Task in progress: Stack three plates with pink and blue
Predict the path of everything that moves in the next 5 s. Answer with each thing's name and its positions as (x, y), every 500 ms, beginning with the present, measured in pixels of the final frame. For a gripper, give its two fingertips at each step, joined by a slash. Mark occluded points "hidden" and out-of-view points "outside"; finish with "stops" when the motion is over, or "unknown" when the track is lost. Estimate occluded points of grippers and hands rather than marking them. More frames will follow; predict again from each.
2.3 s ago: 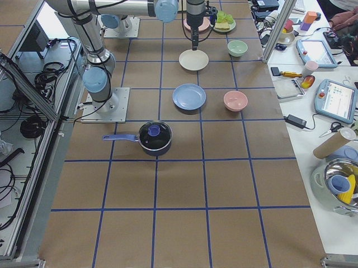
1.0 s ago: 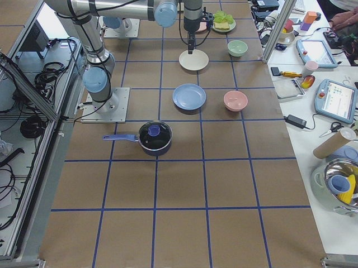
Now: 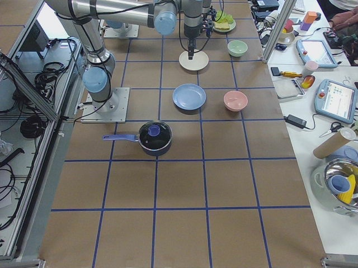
pink plate: (196, 24) (196, 24) (197, 25) (200, 34) (202, 43) (199, 48) (195, 54) (192, 56) (191, 55) (191, 55) hidden
blue plate: (189, 97) (189, 97) (189, 97) (189, 97) (189, 97) (189, 97) (189, 97) (189, 97) (190, 95) (192, 90) (195, 81)
left gripper: (190, 60)/(191, 56) (190, 60)/(191, 56) (190, 61)/(191, 58) (191, 75)/(191, 72) (192, 88)/(192, 85) (191, 99)/(191, 95) (190, 110)/(190, 106) (190, 112)/(190, 109) (190, 109)/(190, 107) (192, 104)/(192, 101) (194, 93)/(194, 91)
right gripper: outside outside outside outside (206, 50)/(206, 48) (202, 56)/(202, 54) (198, 61)/(199, 60) (195, 64)/(196, 61) (196, 61)/(197, 59) (201, 55)/(202, 52) outside

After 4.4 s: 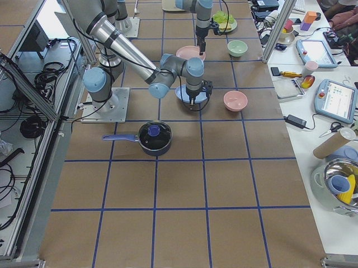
blue plate: (191, 93) (194, 83) (197, 73) (197, 64) (193, 58) (189, 51) (190, 53) stops
left gripper: (192, 106)/(192, 104) (194, 95)/(194, 93) (196, 85)/(196, 83) (196, 75)/(196, 73) (193, 67)/(193, 65) (190, 59)/(190, 58) (191, 60)/(191, 59) (196, 61)/(196, 58) (199, 58)/(199, 55) (200, 53)/(200, 51) (200, 50)/(200, 48)

